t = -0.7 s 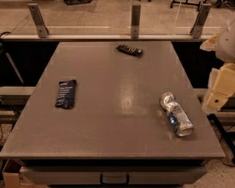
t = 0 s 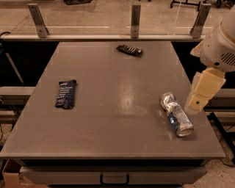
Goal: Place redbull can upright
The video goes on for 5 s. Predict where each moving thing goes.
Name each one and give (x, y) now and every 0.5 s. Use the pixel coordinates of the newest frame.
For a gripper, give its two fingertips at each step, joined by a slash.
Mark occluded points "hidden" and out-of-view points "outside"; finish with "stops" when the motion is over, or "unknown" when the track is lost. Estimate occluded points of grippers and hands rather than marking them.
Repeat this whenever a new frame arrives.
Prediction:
crumpled silver and blue Red Bull can: (176, 115) (176, 115) (176, 115) (176, 115) (174, 111) (171, 105) (160, 91) (146, 79) (137, 72) (131, 69) (128, 73)
robot gripper: (190, 113)/(187, 106) (172, 115)/(176, 105) (154, 118)/(165, 104) (150, 122)/(174, 100) (149, 114)/(172, 95) (148, 100)/(164, 89) (139, 83)/(151, 75) (127, 69)/(135, 59) (122, 62)/(126, 50) (120, 62)/(121, 47) (120, 69)/(119, 52)

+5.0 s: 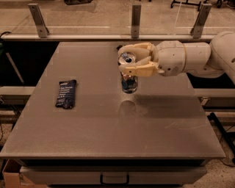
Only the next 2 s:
crumpled silver and blue Red Bull can: (128, 73) (129, 77) (130, 81) (132, 83) (134, 86)
robot gripper: (120, 69)/(119, 52) (121, 75)/(120, 58) (128, 83)/(125, 57) (138, 92)/(131, 52) (148, 102)/(138, 48)

